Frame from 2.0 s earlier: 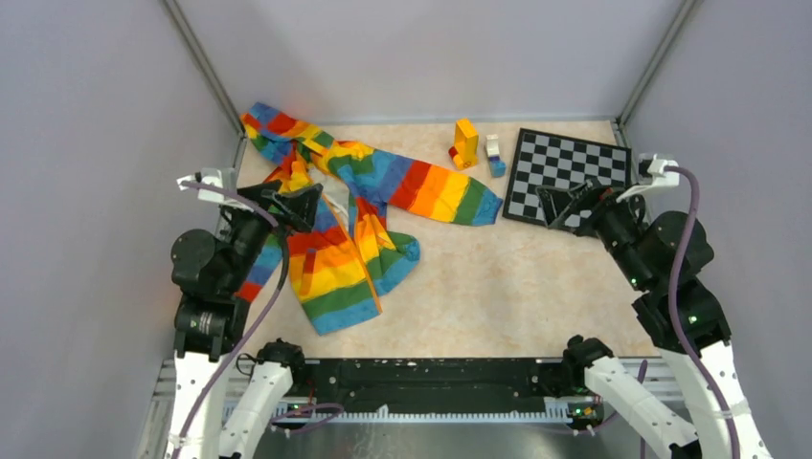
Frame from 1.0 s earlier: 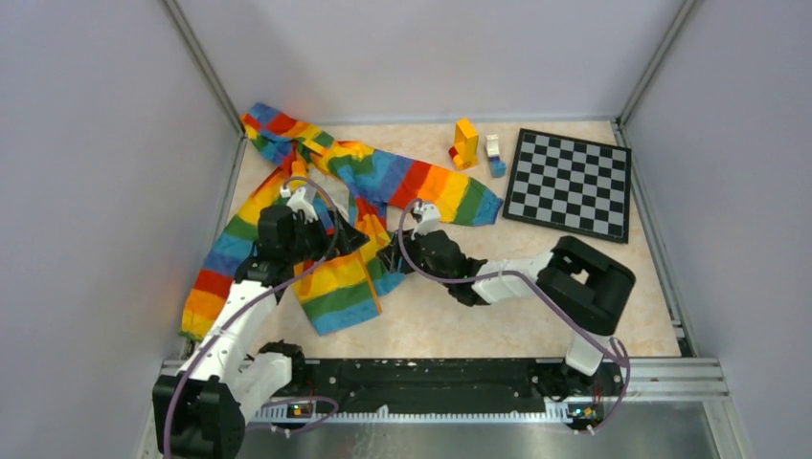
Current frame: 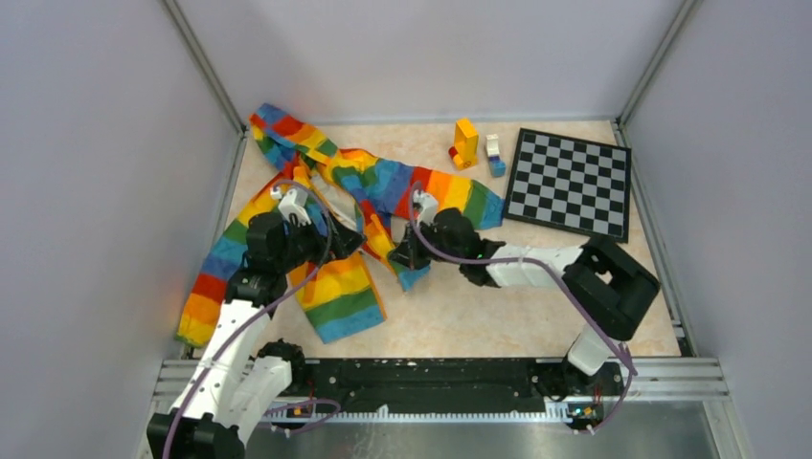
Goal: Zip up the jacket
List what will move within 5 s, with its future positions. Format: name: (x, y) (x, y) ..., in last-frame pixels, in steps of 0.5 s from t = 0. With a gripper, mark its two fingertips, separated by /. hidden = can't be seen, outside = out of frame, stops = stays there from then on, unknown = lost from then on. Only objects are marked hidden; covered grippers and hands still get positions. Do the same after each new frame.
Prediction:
rainbow striped jacket: (320, 231) (325, 247) stops
robot's left gripper: (341, 241)/(364, 237) (377, 272)/(394, 267) (387, 290)/(400, 285) (401, 291)/(408, 289) (402, 296)/(408, 293) (411, 298)/(417, 295) (418, 295)/(423, 292) (419, 291)/(427, 286) (420, 284)/(425, 281) (407, 294)/(418, 289) (416, 294)/(424, 290)
robot's right gripper: (389, 257)/(389, 257) (420, 295)/(420, 295) (441, 287)/(449, 285) (434, 311)/(444, 308) (424, 299)/(424, 299) stops

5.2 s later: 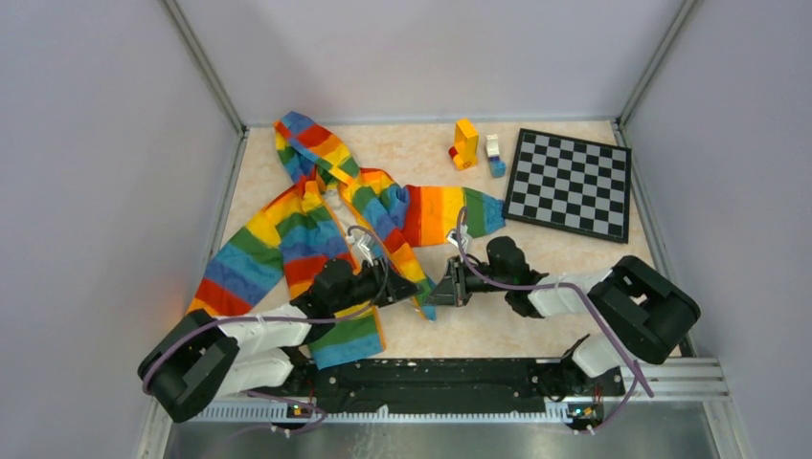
robot's left gripper: (419, 289)/(422, 288) (419, 287)/(419, 287) (418, 288)/(418, 288) (416, 287)/(416, 287) (397, 281)/(418, 275) (402, 296)/(409, 298) (406, 297)/(411, 298) (396, 286)/(406, 289) (408, 289)/(412, 289) stops
robot's right gripper: (423, 301)/(423, 301) (424, 302)/(434, 296) (414, 302)/(426, 294) (410, 296)/(413, 294) (406, 296)/(406, 296) (405, 282)/(405, 282) (408, 278)/(408, 278) stops

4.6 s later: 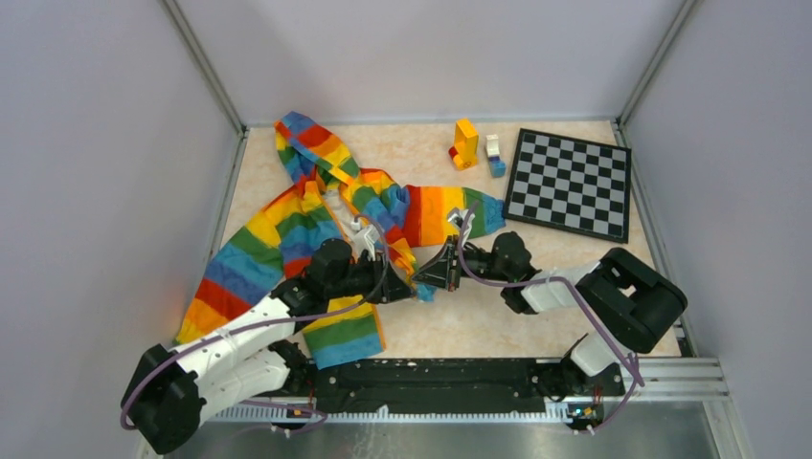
robot's left gripper: (411, 292)/(415, 292) (414, 291)/(414, 291) (412, 304)/(412, 304) (407, 315)/(409, 315) (396, 290)/(404, 292) (402, 274)/(407, 270) (400, 276)/(405, 273) (405, 275)/(410, 272) (400, 283)/(405, 280) (405, 279)/(409, 276) (407, 277)/(407, 277)

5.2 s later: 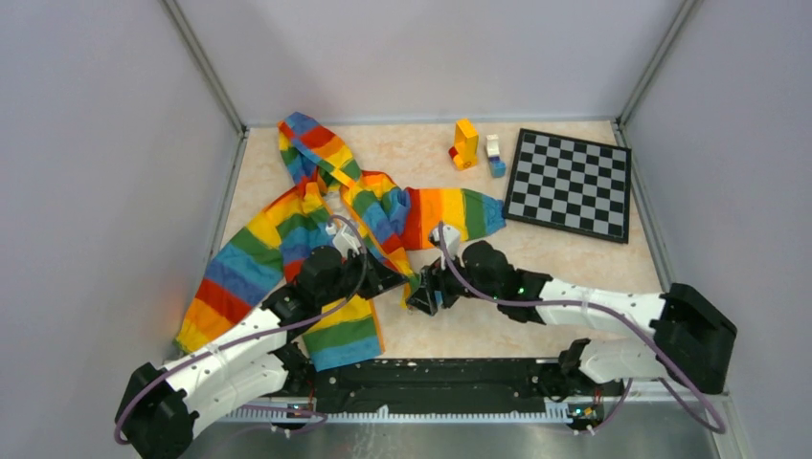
robot's left gripper: (406, 277)/(406, 277) (406, 276)/(406, 276) (405, 274)/(405, 274) (399, 275)/(409, 271) (402, 281)/(412, 281) (407, 287)/(413, 287) (405, 283)/(412, 282) (410, 279)/(413, 279) (409, 270)/(409, 270) stops
robot's right gripper: (407, 299)/(420, 286) (421, 289)/(425, 287) (402, 302)/(411, 291) (412, 285)/(412, 285) (408, 292)/(408, 292) (406, 291)/(406, 291) (407, 293)/(407, 293) (407, 293)/(407, 293) (422, 296)/(432, 293) (412, 284)/(422, 278) (411, 281)/(425, 273)

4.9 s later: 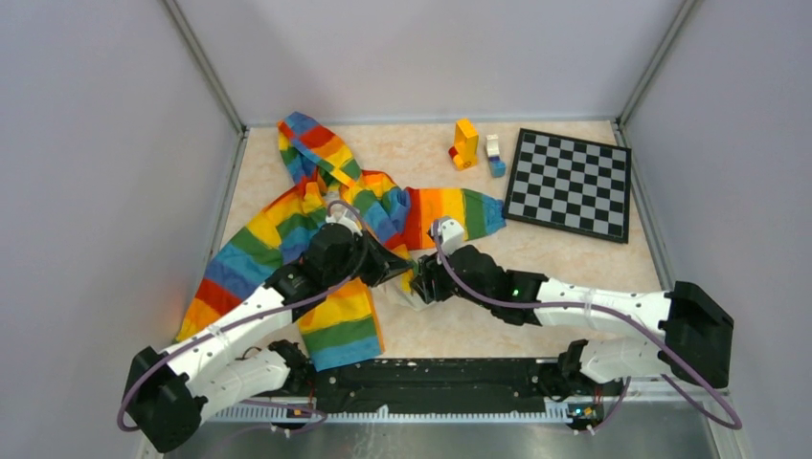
robot's left gripper: (411, 264)/(411, 264) (412, 265)/(412, 265) (404, 269)/(421, 260) (398, 286)/(410, 287) (411, 291)/(415, 292) (409, 291)/(415, 291) (417, 288)/(421, 288) (419, 290)/(419, 290) (413, 297)/(413, 297) (409, 291)/(409, 291) (412, 274)/(412, 274)
robot's right gripper: (411, 281)/(424, 273) (408, 278)/(414, 273) (411, 280)/(411, 280) (406, 283)/(406, 283) (406, 281)/(406, 281) (406, 281)/(406, 281) (406, 279)/(406, 279) (411, 269)/(418, 266) (413, 272)/(429, 270) (422, 283)/(439, 288) (418, 285)/(422, 299)

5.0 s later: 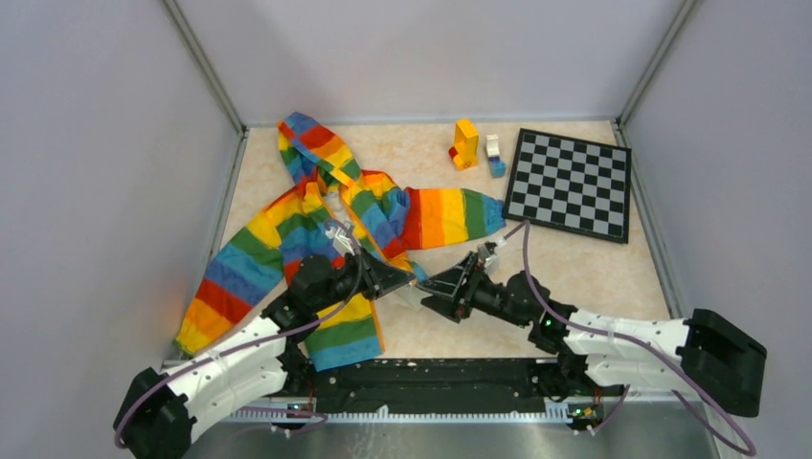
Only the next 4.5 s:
robot's left gripper: (413, 275)/(413, 275) (413, 275)/(413, 275) (411, 275)/(411, 275) (410, 282)/(410, 282) (400, 288)/(408, 279) (398, 290)/(408, 280) (401, 304)/(410, 285) (405, 287)/(411, 276) (413, 258)/(413, 258) (414, 262)/(414, 262)
robot's right gripper: (417, 283)/(421, 298) (414, 271)/(414, 285) (413, 270)/(412, 276) (413, 275)/(413, 275) (416, 290)/(416, 290) (412, 294)/(412, 294) (413, 293)/(413, 293) (415, 291)/(415, 291) (414, 292)/(414, 292) (420, 299)/(430, 291)

